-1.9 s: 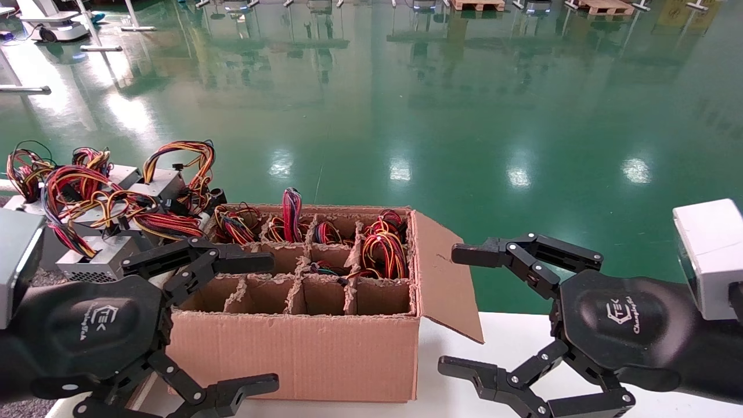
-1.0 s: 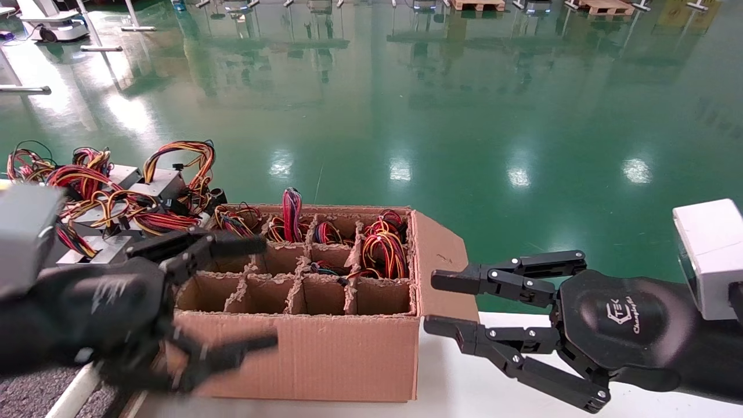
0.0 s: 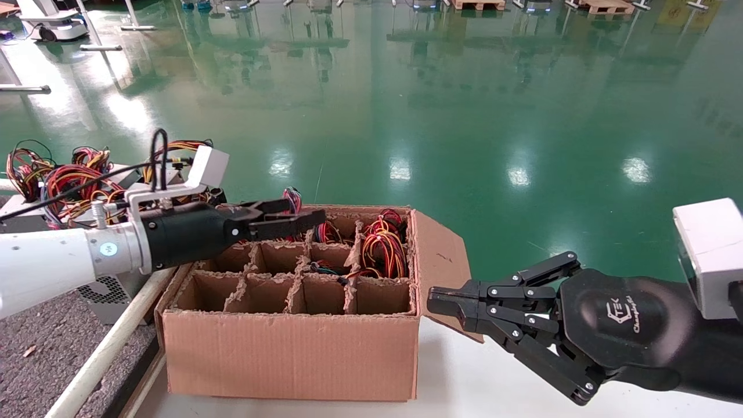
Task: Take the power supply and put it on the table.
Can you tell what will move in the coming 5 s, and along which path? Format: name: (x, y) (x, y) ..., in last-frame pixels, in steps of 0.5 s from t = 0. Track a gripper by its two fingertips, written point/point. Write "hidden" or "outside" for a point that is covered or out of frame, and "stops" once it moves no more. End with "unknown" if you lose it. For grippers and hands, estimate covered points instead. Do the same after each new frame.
grey power supply with coloured cables: (289, 253) (289, 253) (289, 253) (289, 253) (288, 248) (288, 241) (287, 235) (281, 169) (228, 94) (75, 69) (12, 117)
left gripper: (291, 204)/(325, 216) (280, 201)/(316, 212) (268, 199)/(306, 209) (283, 197)/(312, 205) (285, 182)/(307, 189) (283, 165)/(298, 170) (282, 147)/(289, 151) (282, 71)/(289, 75) outside outside outside
right gripper: (428, 294)/(427, 304) (435, 278)/(428, 326) (441, 262)/(430, 348) (451, 255)/(437, 363) stops

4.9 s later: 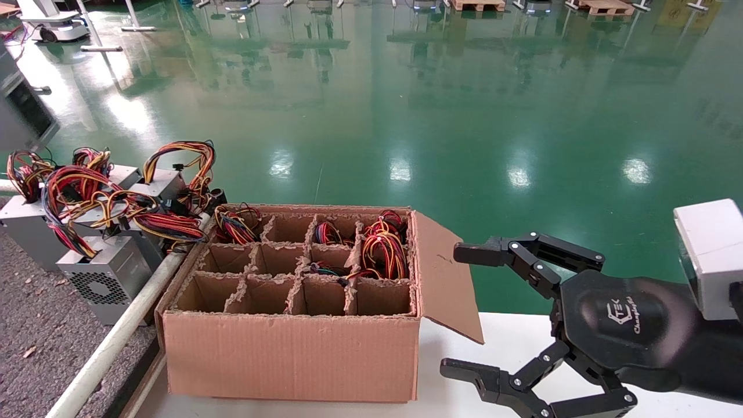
grey power supply with coloured cables: (14, 102) (3, 174) hidden (20, 238) (23, 250) (41, 254) (51, 251) stops
left gripper: outside outside outside outside outside (6, 140)/(14, 146) (9, 142)/(17, 148) (14, 144)/(23, 151) (19, 147)/(28, 154) outside outside

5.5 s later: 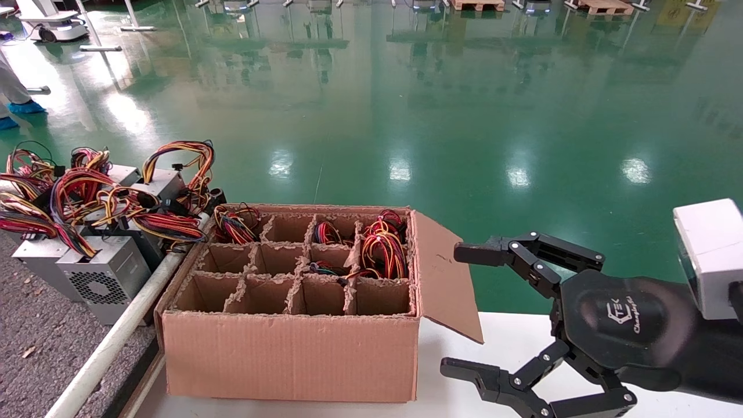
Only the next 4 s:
left gripper: outside (67, 22)/(106, 43) (164, 108)/(190, 164) (254, 233)/(264, 336) (282, 279)/(285, 403) (275, 266)/(280, 389) (273, 262)/(279, 382) stops

